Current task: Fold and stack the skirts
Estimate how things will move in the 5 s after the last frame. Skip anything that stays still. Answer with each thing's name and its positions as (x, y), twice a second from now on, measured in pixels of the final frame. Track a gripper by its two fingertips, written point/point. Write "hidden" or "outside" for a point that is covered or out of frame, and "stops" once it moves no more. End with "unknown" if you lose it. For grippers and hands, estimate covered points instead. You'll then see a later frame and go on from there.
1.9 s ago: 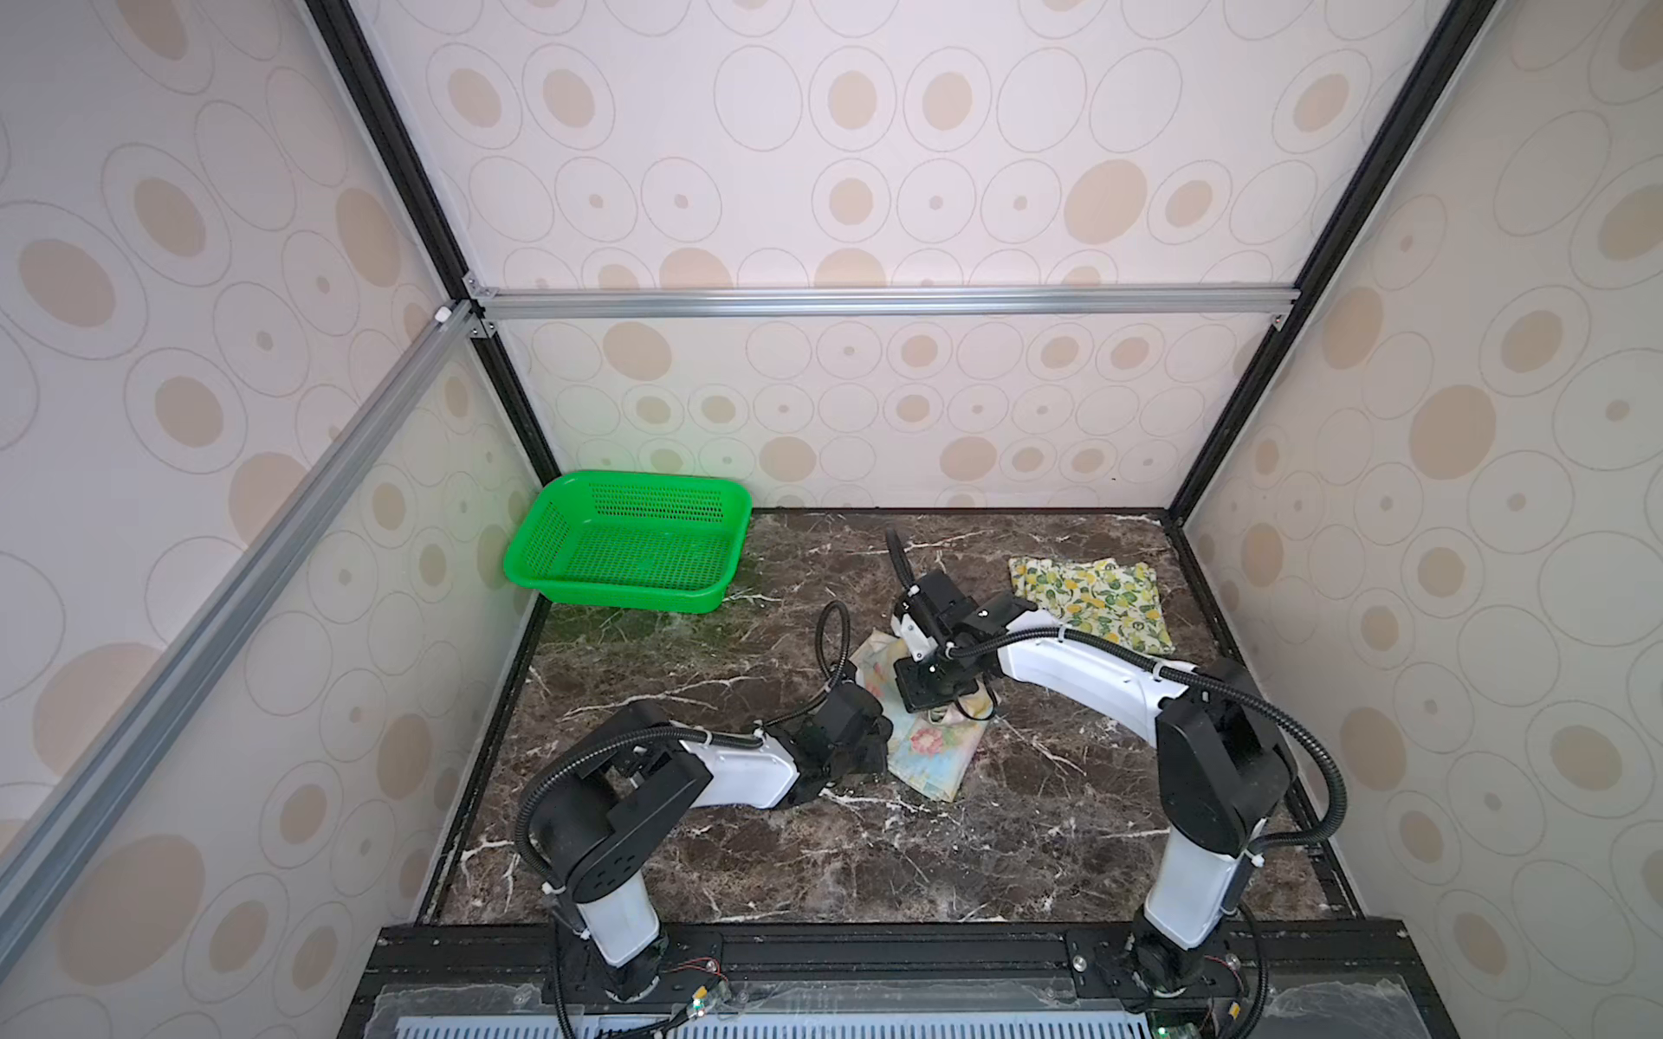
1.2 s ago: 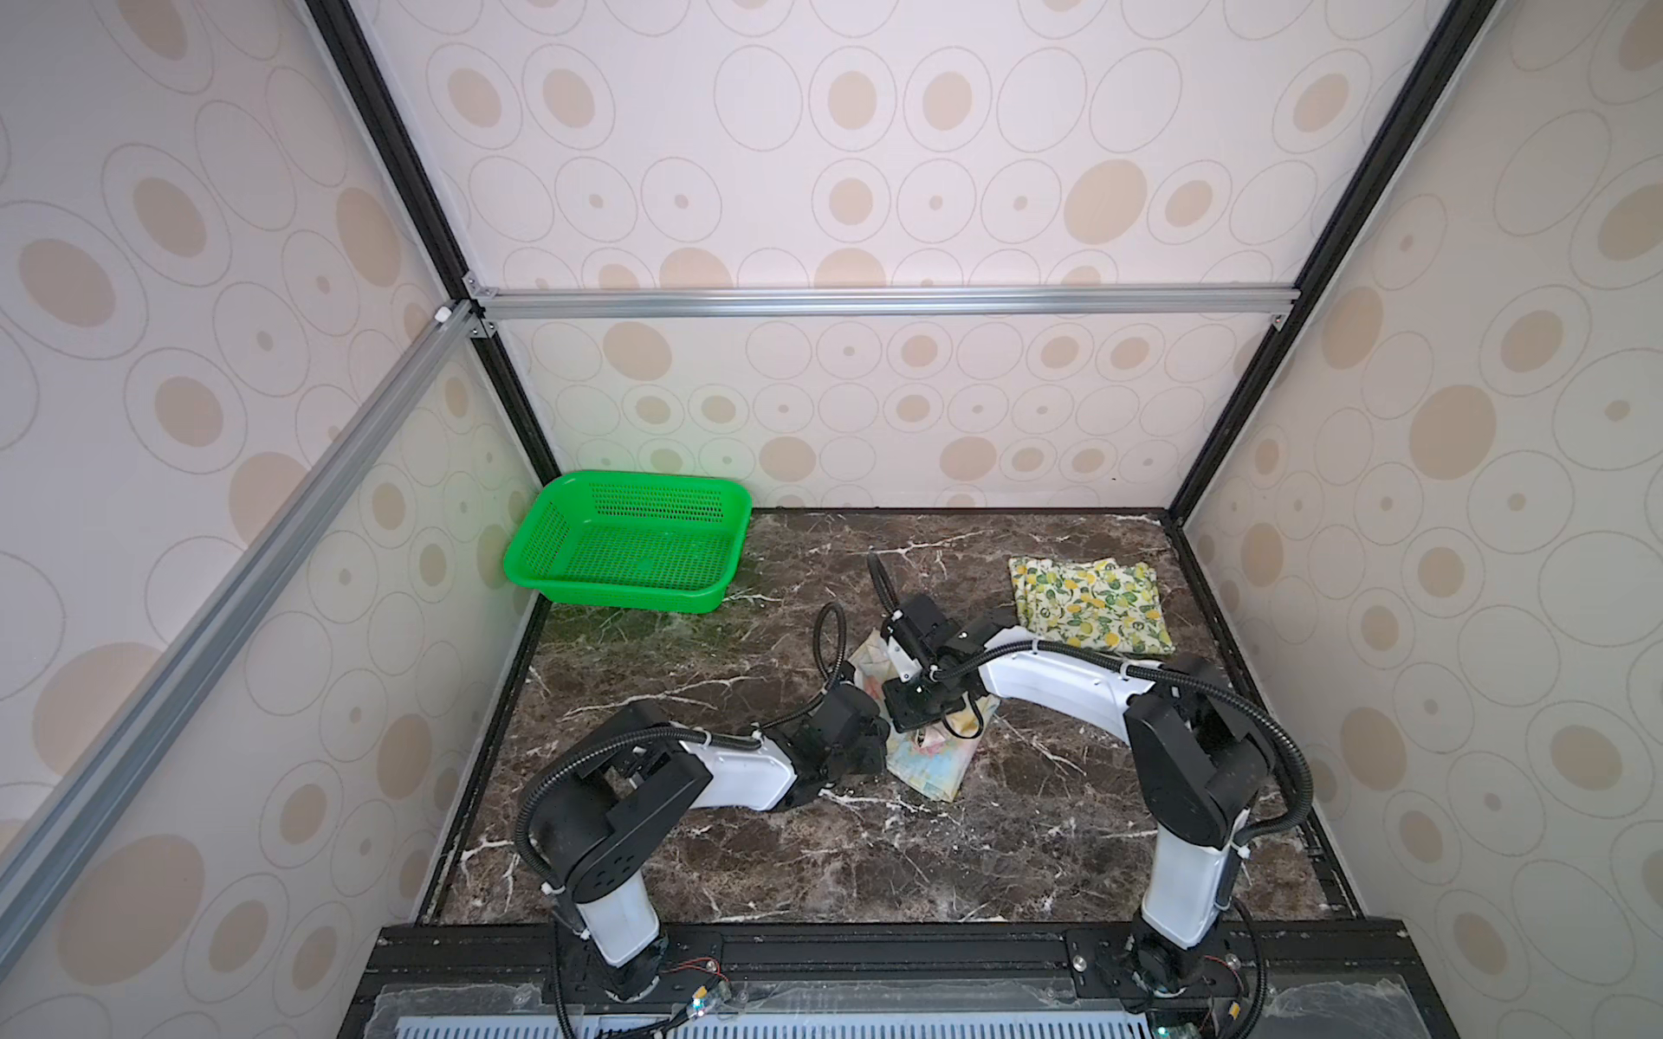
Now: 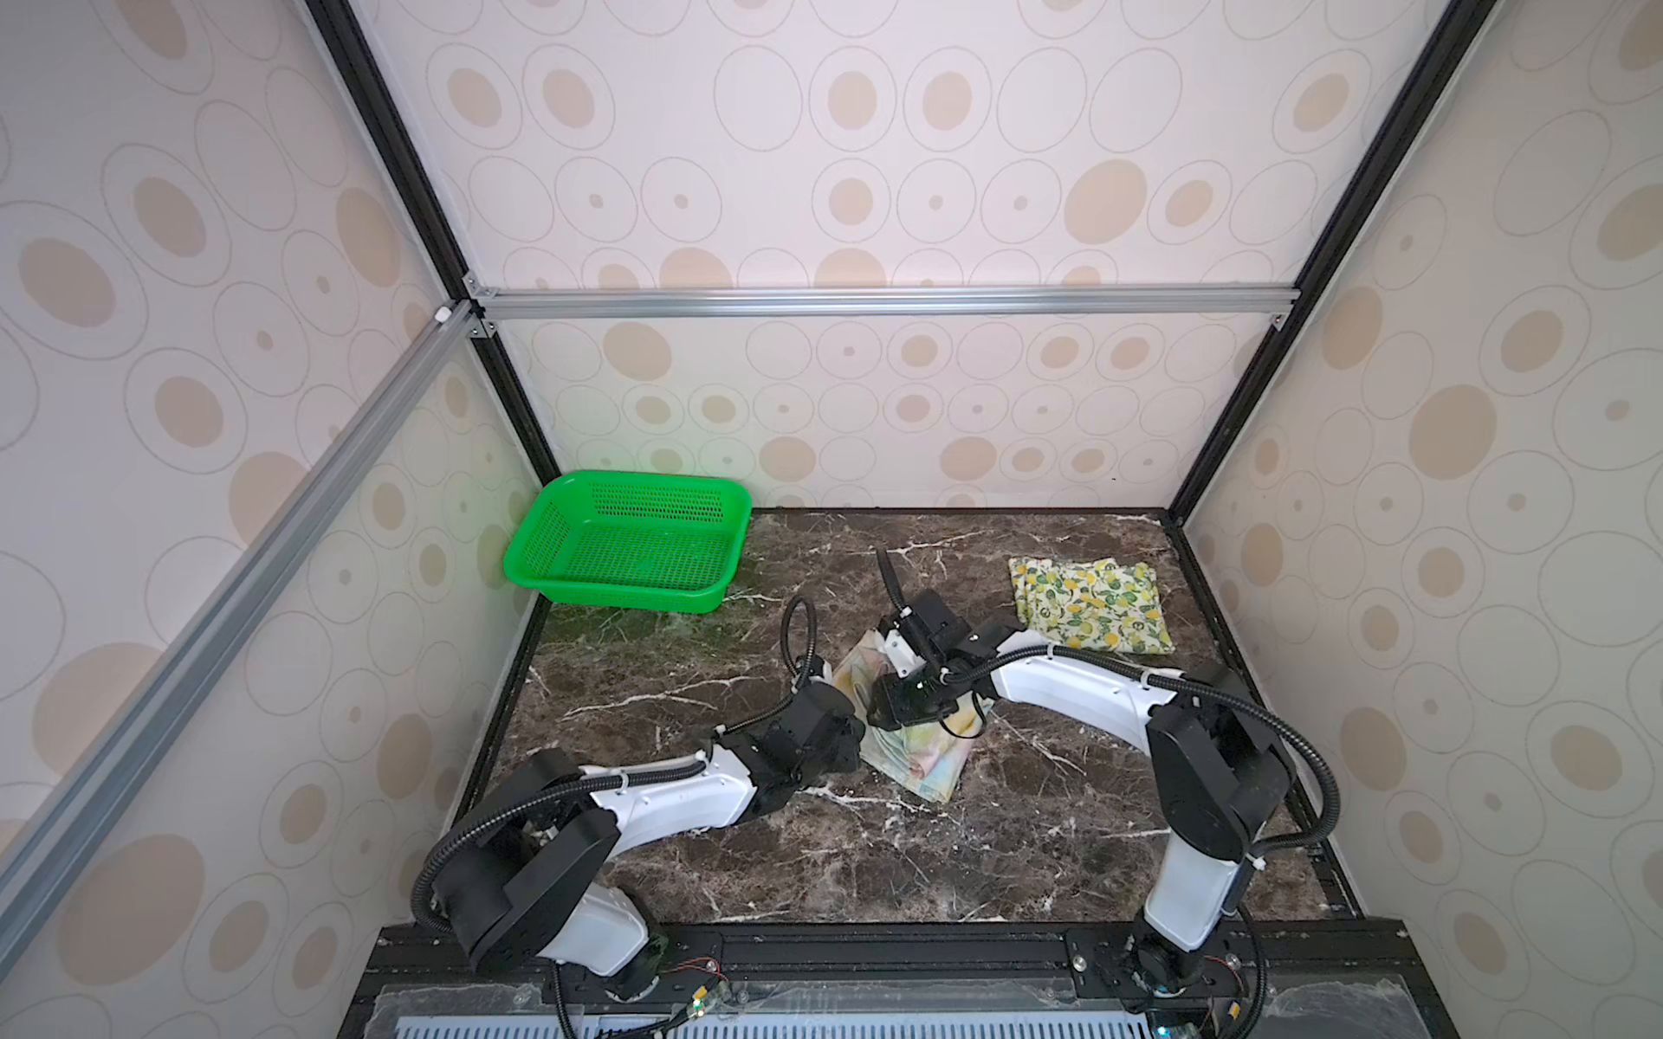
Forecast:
pastel floral skirt: (909, 714) (908, 716) (908, 718) (905, 724) (910, 727) (920, 732) (917, 740) (902, 740) stops
robot's left gripper: (844, 729)/(845, 729) (835, 716)/(836, 716) (858, 705)/(859, 704) (859, 688)/(859, 688) (885, 664)/(886, 664) (895, 699)/(896, 699) (916, 670)/(917, 670) (896, 682)/(896, 682) (902, 757)/(903, 757) (886, 741)/(886, 741) (853, 712)/(854, 712)
robot's right gripper: (866, 715)/(892, 709) (880, 701)/(880, 701) (911, 755)/(911, 755) (911, 769)/(911, 769) (939, 697)/(939, 697) (965, 722)/(965, 722) (939, 774)/(939, 774) (945, 692)/(945, 692) (929, 684)/(929, 684) (946, 688)/(946, 688) (961, 735)/(961, 735)

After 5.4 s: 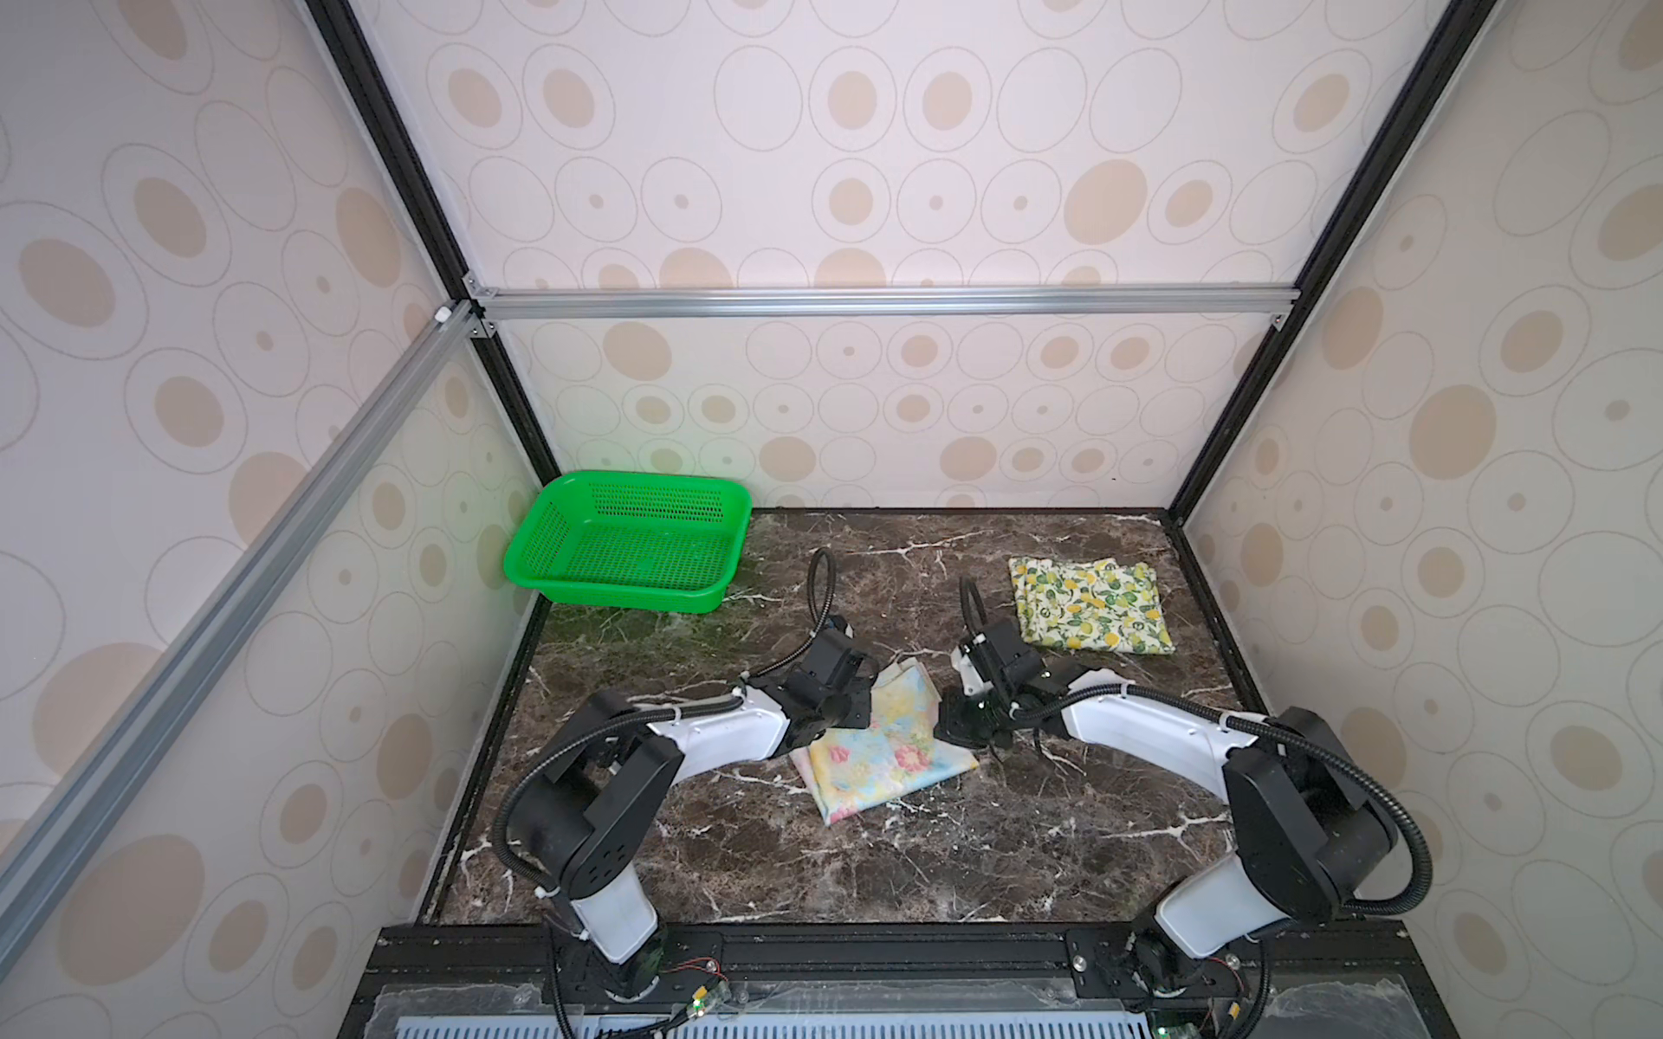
robot's left gripper: (855, 696)/(856, 696) (853, 755)/(854, 755) (833, 745)/(833, 745) (818, 727)/(819, 727) (864, 728)/(865, 728) (899, 739)/(900, 739) stops
robot's right gripper: (934, 728)/(934, 728) (909, 688)/(909, 688) (928, 703)/(928, 703) (936, 718)/(936, 718) (938, 730)/(963, 736) (940, 756)/(967, 766) (938, 756)/(961, 766) (937, 757)/(956, 766) (926, 750)/(946, 760) stops

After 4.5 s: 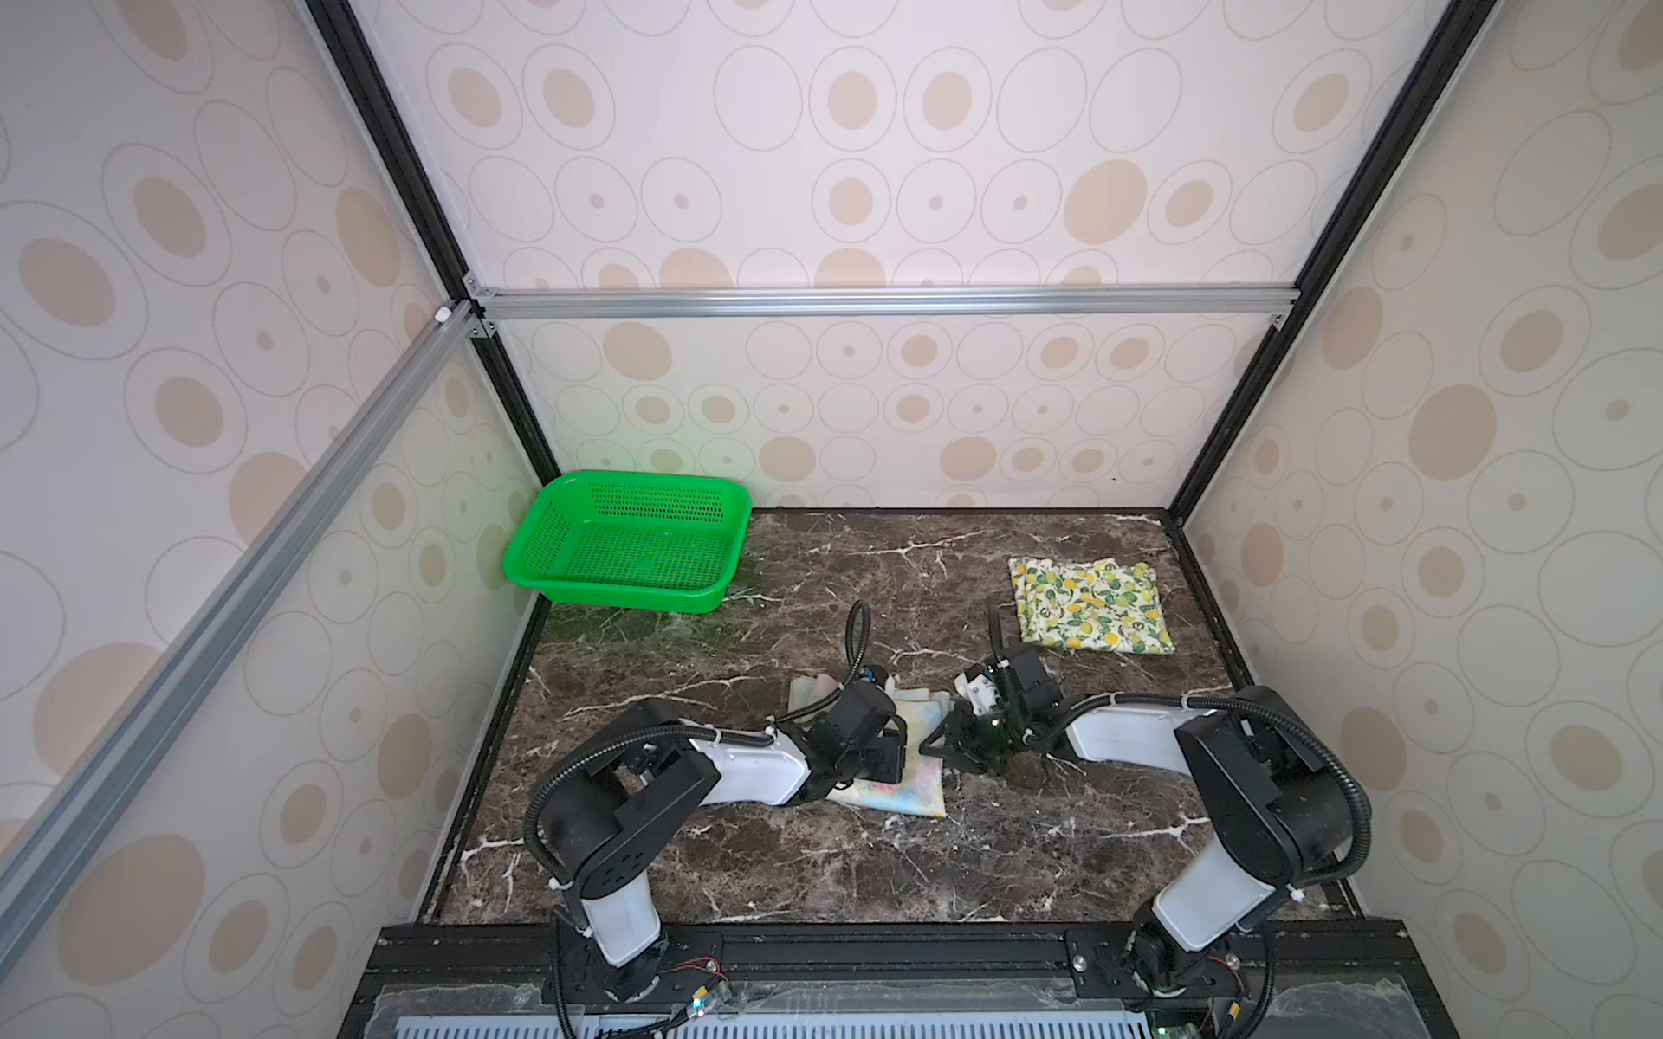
pastel floral skirt: (870, 748) (870, 748) (869, 744) (891, 712) (925, 662) (953, 615) (986, 589) (1007, 588) (1018, 602) (1037, 587) (1059, 565)
robot's left gripper: (900, 751)/(901, 751) (901, 751)/(901, 751) (900, 751)/(901, 751) (893, 723)/(894, 723) (870, 712)/(871, 712) (866, 710)/(866, 710) (866, 693)/(867, 693) (877, 683)/(877, 683) stops
robot's right gripper: (920, 747)/(930, 753) (921, 744)/(937, 752) (920, 744)/(921, 745) (938, 683)/(939, 683) (966, 637)/(967, 637) (984, 583)/(985, 583) (1020, 556)/(1021, 556) (1049, 551)/(1049, 551) (1058, 579)/(1059, 579) (1080, 561)/(1081, 561) (1102, 545)/(1103, 545)

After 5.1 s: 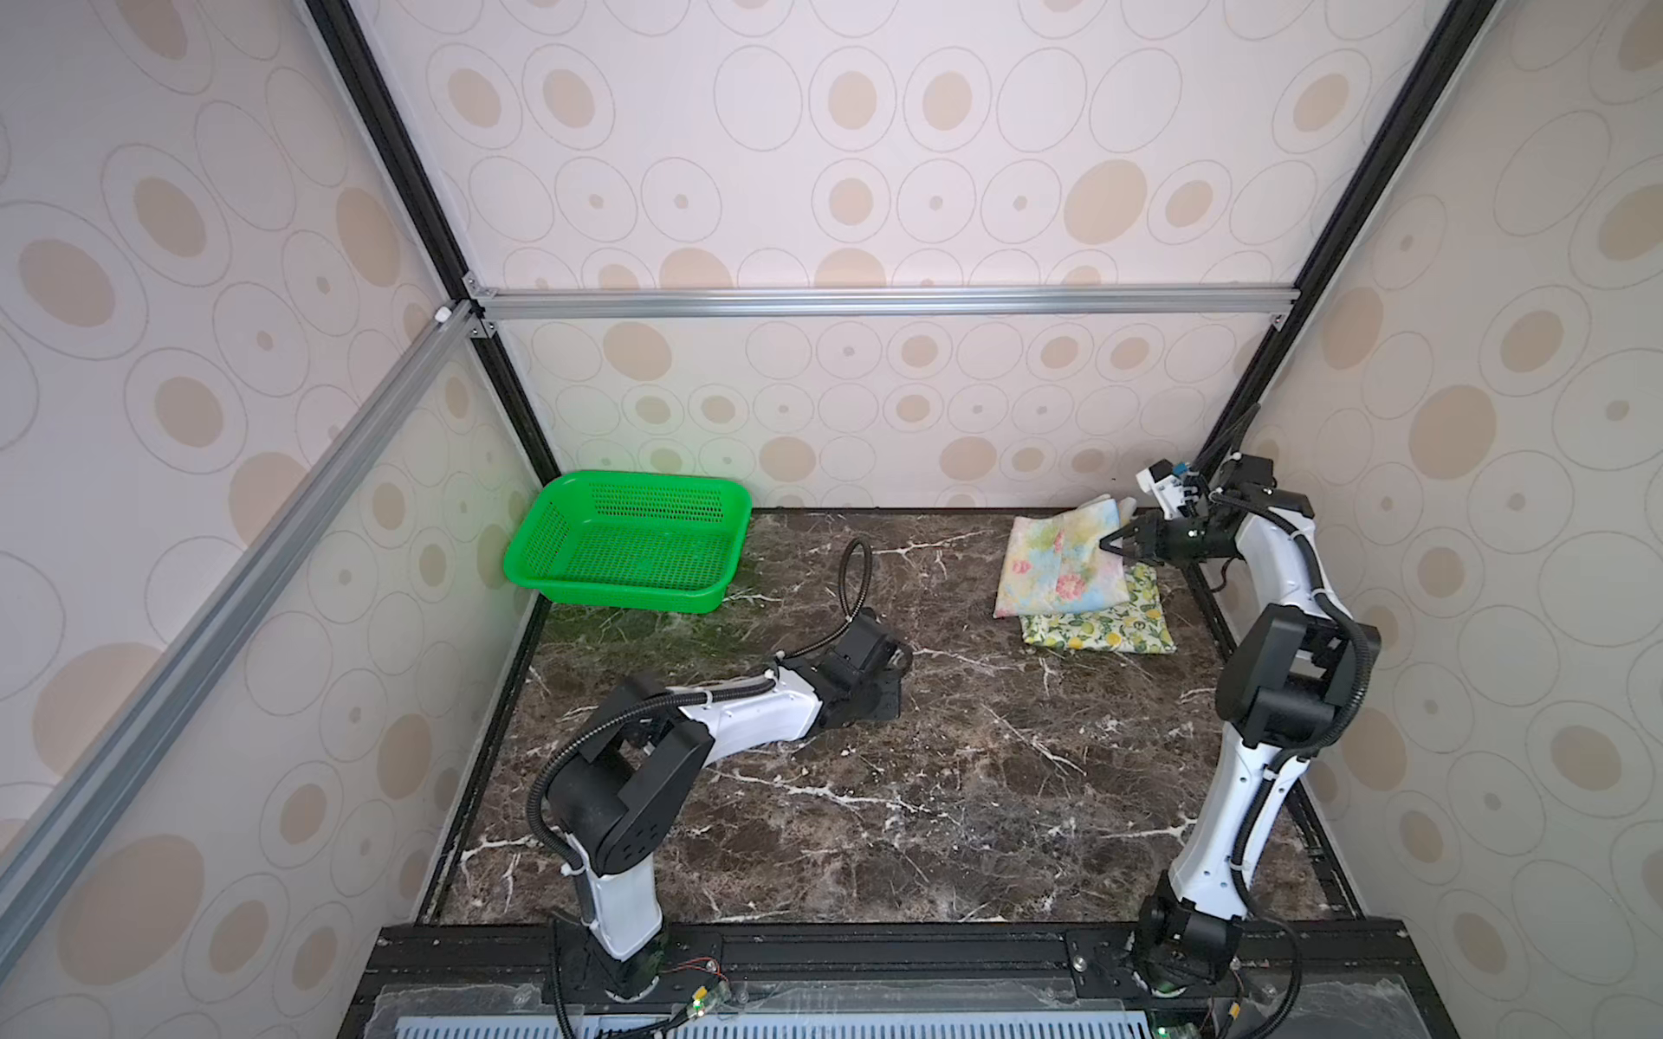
pastel floral skirt: (1063, 561) (1074, 572) (1082, 580) (1086, 585) stops
robot's left gripper: (883, 691)/(884, 691) (885, 693)/(885, 693) (888, 692)/(889, 692) (889, 694)/(890, 694) (890, 695)/(891, 695) (889, 694)/(890, 694) (873, 668)/(883, 667) (712, 615)/(773, 595) (618, 649)/(683, 633) (608, 650)/(674, 639) (629, 649)/(695, 647)
robot's right gripper: (1107, 542)/(1107, 542) (1121, 547)/(1122, 548) (1133, 571)/(1133, 571) (1148, 579)/(1149, 579) (1147, 579)/(1148, 579) (1129, 585)/(1157, 597) (1163, 577)/(1200, 593) (1100, 636)/(1160, 653) (1060, 651)/(1122, 657) (1063, 649)/(1127, 652) (1072, 645)/(1137, 652)

